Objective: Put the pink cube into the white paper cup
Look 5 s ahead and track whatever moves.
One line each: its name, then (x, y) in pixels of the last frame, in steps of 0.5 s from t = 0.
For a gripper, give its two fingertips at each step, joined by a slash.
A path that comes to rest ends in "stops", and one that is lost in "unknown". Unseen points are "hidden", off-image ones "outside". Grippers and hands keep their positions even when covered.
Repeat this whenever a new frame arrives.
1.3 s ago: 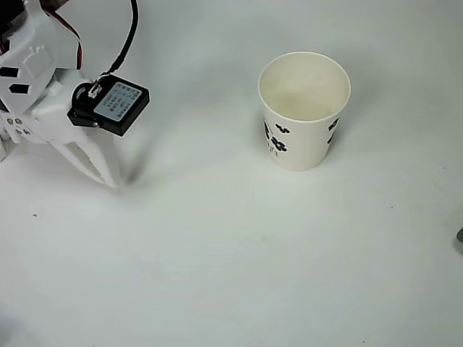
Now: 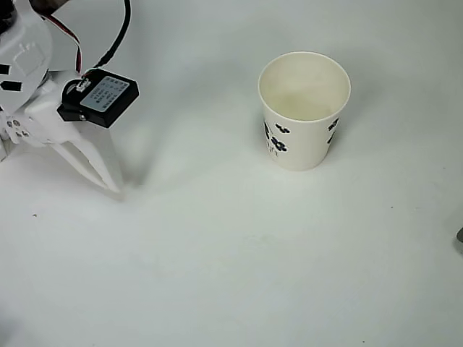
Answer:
white robot gripper: (116, 192)/(122, 192) (79, 198)/(85, 198) (42, 205)/(48, 204) (20, 208)/(26, 207) outside outside outside outside outside outside outside

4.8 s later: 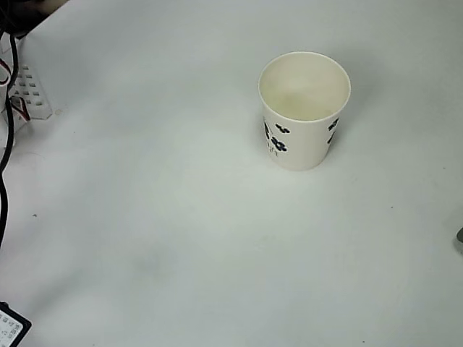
pink cube: hidden hidden hidden hidden hidden (35, 275) (72, 241) (133, 184) (202, 137) (270, 90) (288, 84)
white robot gripper: outside outside outside outside outside (1, 267)/(57, 286) (38, 237)/(96, 251) (98, 185)/(160, 194) (168, 142)/(229, 142) (238, 100)/(299, 90) (252, 85)/(316, 71)

